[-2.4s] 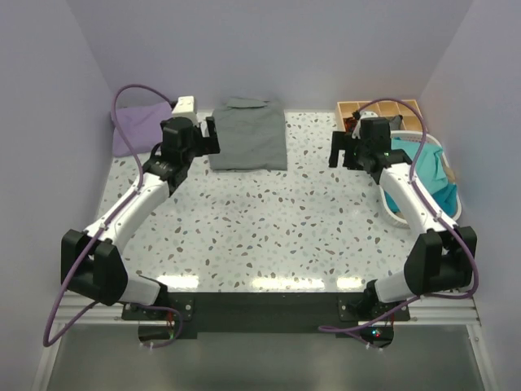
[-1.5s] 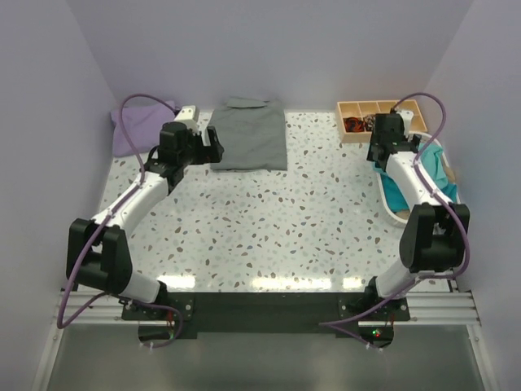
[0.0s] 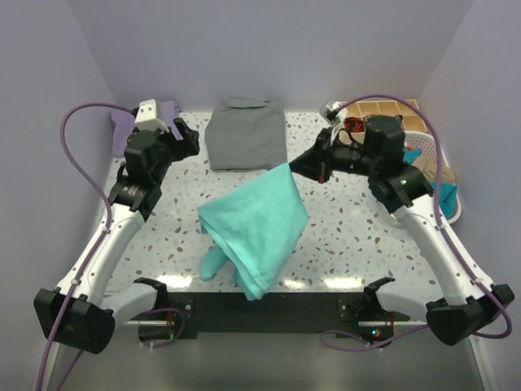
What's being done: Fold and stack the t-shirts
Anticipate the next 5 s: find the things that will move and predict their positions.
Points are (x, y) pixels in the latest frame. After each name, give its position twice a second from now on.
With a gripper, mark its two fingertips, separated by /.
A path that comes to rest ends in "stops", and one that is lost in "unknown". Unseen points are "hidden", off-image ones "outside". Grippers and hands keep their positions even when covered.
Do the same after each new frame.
turquoise t-shirt: (254, 228) (270, 193) (282, 163) (282, 161) (282, 161) (282, 161) (280, 161) (278, 161) (281, 161) (282, 165) (273, 163)
robot's left gripper: (172, 137)/(197, 133) (199, 174)/(211, 173) (209, 178)/(226, 178) (232, 167)/(251, 169) (295, 149)/(311, 158) (308, 157)/(322, 174) (319, 159)/(332, 178) (324, 165)/(324, 165) (318, 139)/(318, 139) (267, 116)/(267, 116) (220, 125)/(220, 125)
robot's right gripper: (287, 164)/(287, 164) (304, 180)/(304, 180) (270, 133)/(281, 130) (310, 155)/(335, 154) (335, 176)/(359, 182) (356, 160)/(384, 169) (353, 165)/(380, 174) (352, 168)/(379, 176) (350, 178)/(376, 187) (318, 186)/(339, 190) (284, 191)/(300, 190)

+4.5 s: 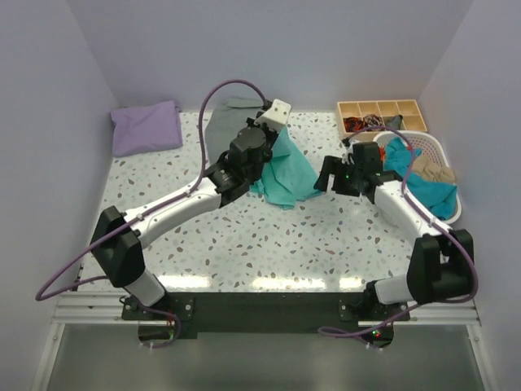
turquoise t-shirt: (282, 165) (272, 163) (269, 165) (267, 167) (256, 178) (249, 201) (264, 229) (265, 229) (263, 225) stops
robot's left gripper: (263, 119)/(263, 119) (220, 125)/(220, 125) (218, 125)/(218, 125) (213, 126)/(213, 126) (178, 123)/(178, 123) (138, 146)/(138, 146) (183, 159)/(183, 159) (175, 178)/(175, 178) (182, 171)/(182, 171) stops
robot's right gripper: (315, 187)/(336, 190) (283, 191)/(299, 190) (288, 194)/(292, 194) (293, 181)/(293, 181) (332, 155)/(332, 155) (374, 171)/(374, 171) (331, 165)/(331, 165) (317, 174)/(340, 172) (315, 198)/(329, 199) (310, 202)/(318, 204) (316, 194)/(316, 194)

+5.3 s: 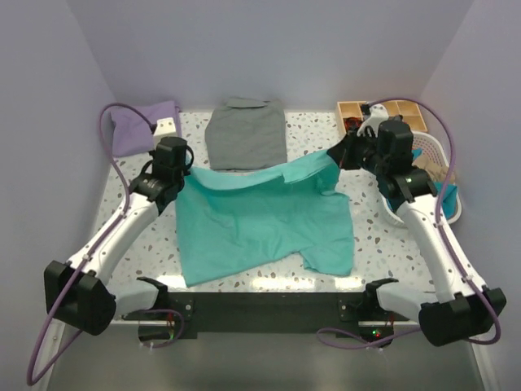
turquoise t-shirt: (264, 218) (252, 195) (249, 203) (252, 229) (250, 223) (250, 219) (246, 221) stops
robot's left gripper: (173, 163)/(173, 163) (140, 147)/(140, 147) (103, 149)/(103, 149) (158, 163)/(158, 163) (179, 170)/(179, 170) (174, 175)/(174, 175) (165, 171)/(165, 171) (150, 178)/(166, 172) (164, 169)/(182, 164) (178, 167)/(194, 163) (183, 172)/(192, 170)
robot's right gripper: (329, 151)/(329, 151) (362, 145)/(362, 145) (428, 168)/(428, 168) (358, 135)/(358, 135) (323, 151)/(323, 151) (321, 150)/(321, 150) (327, 172)/(327, 172) (327, 188)/(328, 188) (321, 180)/(330, 181) (318, 174)/(327, 175) (318, 174)/(327, 175)

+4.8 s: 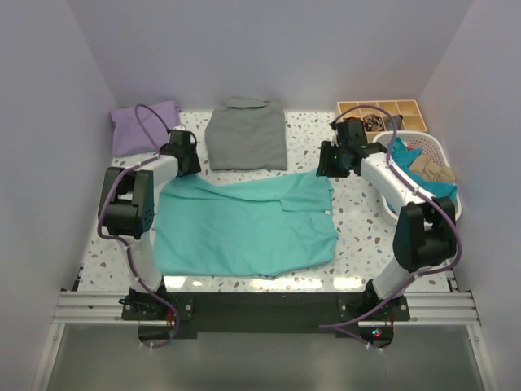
robot's left gripper: (180, 172)/(195, 169) (188, 170)/(188, 170) (184, 153)/(184, 153) (176, 177)/(176, 177) (167, 195)/(179, 190) (161, 194)/(178, 188) (169, 208)/(179, 204) (175, 208)/(175, 208) (163, 193)/(163, 193) (159, 205)/(163, 203) (154, 211)/(173, 200)
robot's right gripper: (318, 174)/(327, 175) (318, 176)/(326, 177) (313, 185)/(320, 186) (308, 189)/(315, 190) (307, 196)/(315, 197) (306, 193)/(315, 194) (306, 190)/(314, 191) (306, 190)/(314, 191) (306, 193)/(314, 194) (301, 197)/(310, 197) (300, 197)/(308, 198)

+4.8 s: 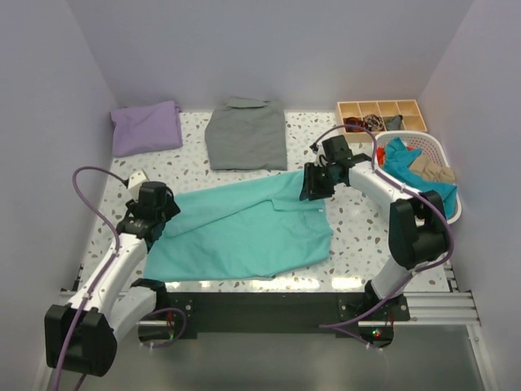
turquoise t-shirt: (241, 229) (241, 228) (245, 224) (252, 219) (255, 218) (259, 216) stops
robot's left gripper: (153, 215)/(170, 205) (170, 204)/(187, 196) (176, 199)/(193, 193) (180, 187)/(197, 182) (182, 174)/(199, 169) (181, 216)/(198, 210) (188, 213)/(194, 211) (190, 208)/(190, 207) (190, 204)/(190, 204) (190, 205)/(190, 205) (190, 199)/(190, 199)
robot's right gripper: (301, 198)/(309, 198) (297, 193)/(305, 193) (298, 196)/(306, 196) (317, 190)/(325, 191) (312, 181)/(322, 182) (316, 189)/(327, 191) (321, 191)/(332, 193) (333, 195)/(344, 199) (335, 198)/(345, 201) (340, 200)/(340, 200) (339, 190)/(339, 190)

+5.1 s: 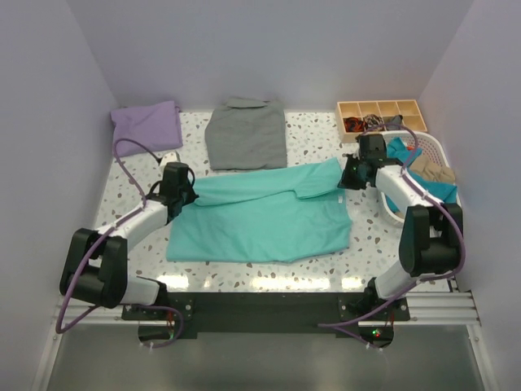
turquoise t-shirt: (261, 214) (261, 213) (260, 207) (260, 208) (260, 207) (260, 206) (259, 206) (257, 205) (254, 199) stops
robot's left gripper: (190, 193)/(190, 193) (182, 174)/(182, 174) (187, 141)/(187, 141) (168, 139)/(173, 138) (184, 149)/(196, 146) (197, 149)/(200, 148) (196, 141)/(196, 141) (179, 147)/(179, 147) (181, 132)/(181, 132) (187, 132)/(187, 132) (183, 145)/(184, 144)
robot's right gripper: (340, 186)/(340, 186) (341, 170)/(341, 170) (341, 150)/(341, 150) (337, 146)/(337, 146) (334, 143)/(334, 143) (334, 143)/(334, 143) (334, 145)/(334, 145) (338, 149)/(338, 149) (336, 138)/(336, 138) (328, 139)/(328, 139) (330, 163)/(330, 163)

